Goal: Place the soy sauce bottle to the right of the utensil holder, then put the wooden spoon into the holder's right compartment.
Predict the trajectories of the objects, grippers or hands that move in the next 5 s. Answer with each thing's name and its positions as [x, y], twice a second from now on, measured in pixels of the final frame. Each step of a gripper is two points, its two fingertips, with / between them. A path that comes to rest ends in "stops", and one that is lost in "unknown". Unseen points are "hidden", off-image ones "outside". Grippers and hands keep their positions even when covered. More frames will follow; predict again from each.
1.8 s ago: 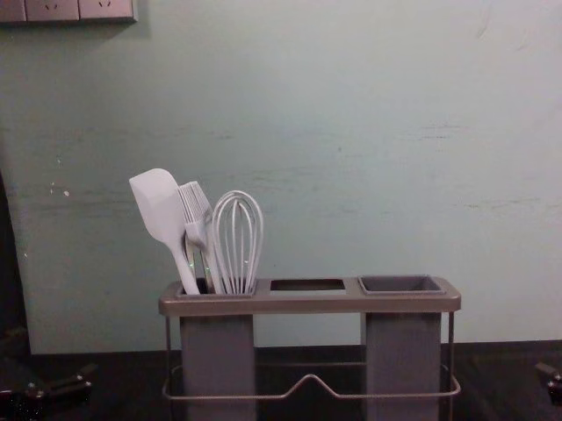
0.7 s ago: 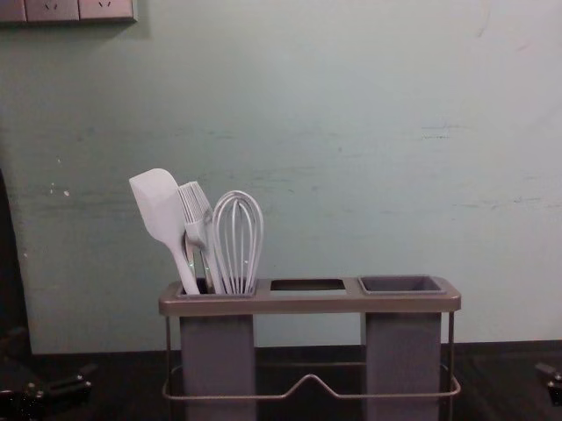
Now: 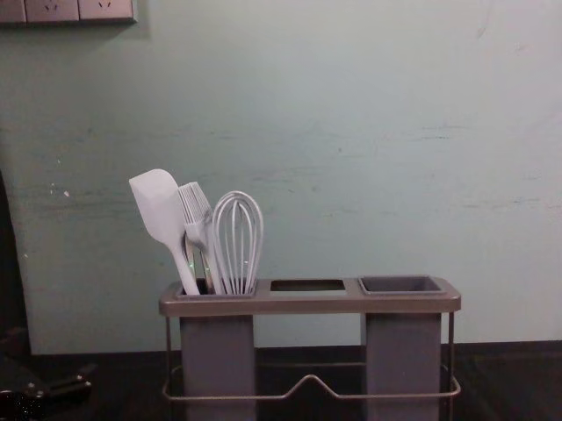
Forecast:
soy sauce bottle with red cap: hidden hidden hidden hidden hidden hidden hidden [560, 375] [548, 363] [524, 361] [509, 357]
right gripper: outside outside outside outside [536, 371]/[560, 346] [543, 367]/[560, 346] [550, 343]/[560, 330] [544, 305]/[560, 294] [514, 287]/[539, 275] [483, 288]/[508, 276] [472, 282]/[497, 273]

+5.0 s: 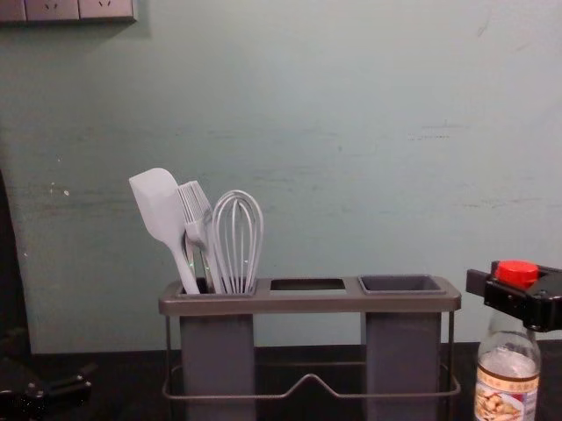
soy sauce bottle with red cap: [509, 357] [498, 353] [493, 357] [489, 361] stops
right gripper: [472, 282]/[497, 273] [461, 277]/[487, 268] [463, 253]/[507, 239] [463, 245]/[521, 223] [447, 311]/[507, 274] [402, 419]/[464, 377] [404, 419]/[462, 410] [404, 419]/[462, 409] outside outside outside

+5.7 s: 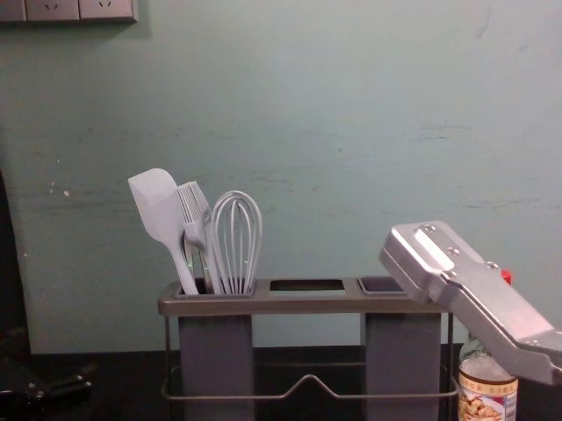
wooden spoon: hidden hidden hidden hidden hidden hidden hidden hidden [486, 418] [497, 403] [523, 358]
right gripper: outside outside outside outside outside outside outside outside outside [442, 390]/[524, 365] [453, 314]/[537, 251]

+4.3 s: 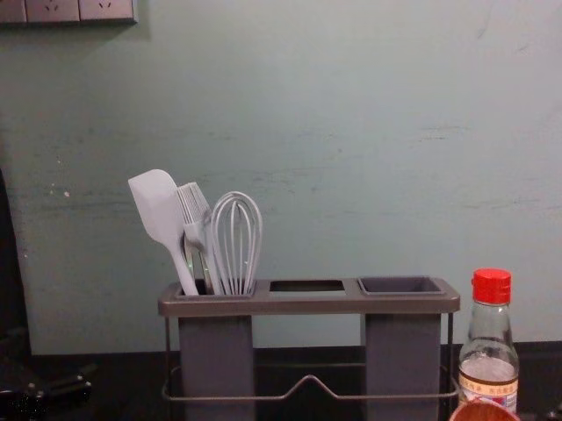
wooden spoon: [486, 417] [513, 382] [539, 323] [540, 312] [538, 277] [503, 185] [438, 151] [407, 147] [397, 185] [390, 223] [390, 268]
right gripper: [441, 419]/[523, 419] [443, 345]/[525, 282] [468, 268]/[555, 206] [468, 251]/[556, 192] [466, 206]/[558, 149] [437, 103]/[529, 49] [383, 79]/[464, 34] [359, 79]/[433, 36] [349, 116]/[420, 72] [343, 153]/[412, 110] [346, 198]/[414, 154]

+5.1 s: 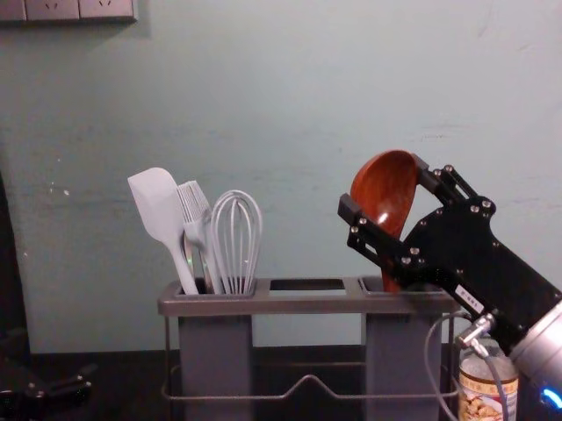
wooden spoon: [389, 277] [399, 311] [408, 319] [418, 327] stops
right gripper: [346, 207]/[414, 163] [349, 213]/[423, 167] [404, 211]/[487, 164] [459, 210]/[551, 160] outside outside outside [532, 313]/[560, 299] [500, 310]/[560, 303] stops

